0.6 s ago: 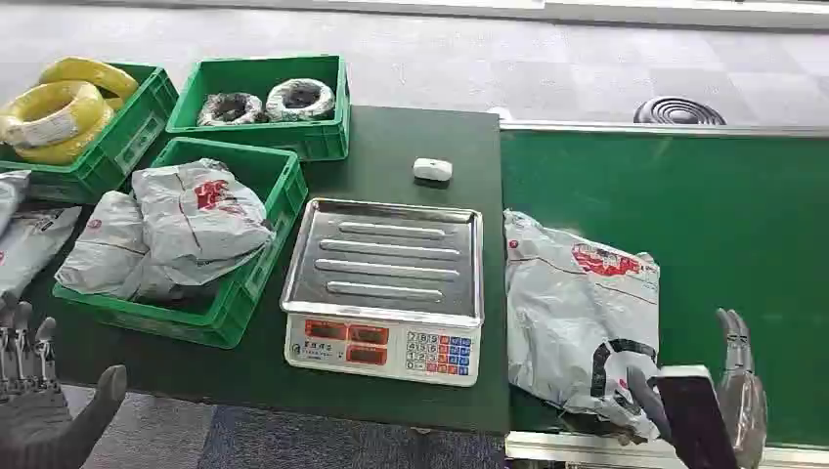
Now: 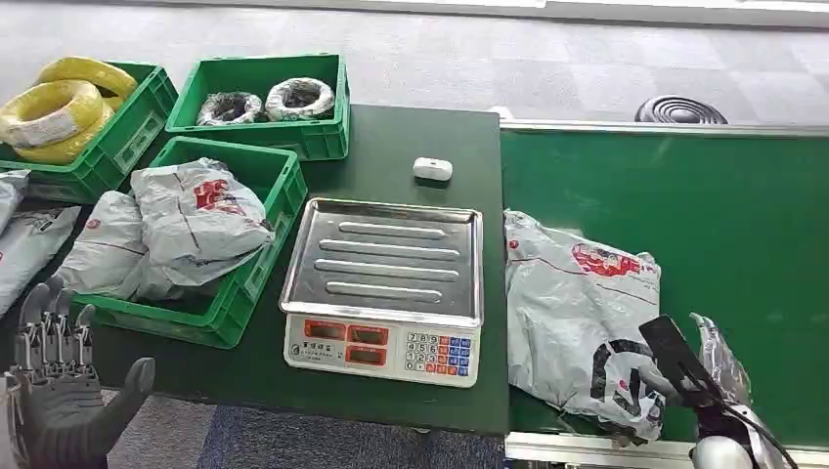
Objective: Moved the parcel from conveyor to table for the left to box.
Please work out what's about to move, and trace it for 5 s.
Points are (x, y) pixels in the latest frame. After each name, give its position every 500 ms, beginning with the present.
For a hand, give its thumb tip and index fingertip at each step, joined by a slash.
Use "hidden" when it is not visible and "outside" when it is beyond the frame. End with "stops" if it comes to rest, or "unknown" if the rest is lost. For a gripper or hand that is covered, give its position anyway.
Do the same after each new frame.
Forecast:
grey plastic parcel with red and black print: (583, 324) (577, 316) (571, 309) (572, 292) (580, 272) (637, 207) (706, 130) (538, 225) (439, 283) (432, 285) (422, 287)
left robot hand: (145, 361)/(88, 308) (149, 358)/(93, 304) (153, 354)/(99, 300) (155, 355)/(101, 300) (156, 356)/(102, 300) (160, 352)/(104, 295) (164, 347)/(106, 289) (182, 342)/(126, 278) (212, 333)/(154, 264) (283, 303)/(230, 224) (349, 269)/(315, 188)
right robot hand: (641, 371)/(694, 316) (615, 341)/(649, 295) (588, 312)/(604, 275) (589, 289)/(598, 259) (602, 269)/(611, 242) (672, 234)/(692, 208) (756, 194)/(790, 171) (596, 227)/(619, 200) (498, 248)/(518, 206) (483, 236)/(514, 168) (496, 209)/(545, 147)

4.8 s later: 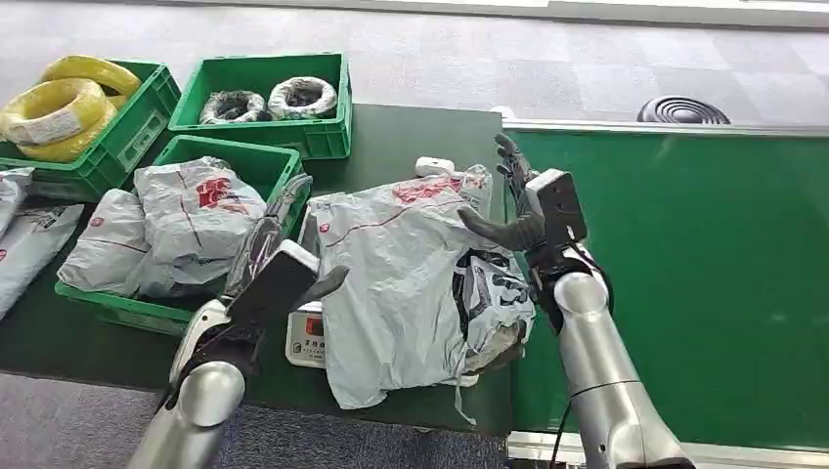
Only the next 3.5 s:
grey plastic parcel with red and black print: (418, 285) (427, 289) (435, 293) (443, 297) (374, 217) (291, 164) (210, 168) (210, 201)
left robot hand: (343, 271)/(307, 180) (358, 266)/(327, 201) (374, 262)/(347, 222) (389, 258)/(367, 242) (300, 149)/(269, 137) (198, 71)/(167, 71) (132, 79)/(107, 89) (150, 145)/(124, 152)
right robot hand: (462, 212)/(501, 137) (547, 205)/(610, 161) (632, 197)/(719, 184) (716, 189)/(827, 207) (724, 200)/(827, 219) (731, 216)/(827, 232) (723, 226)/(827, 225) (693, 219)/(821, 178)

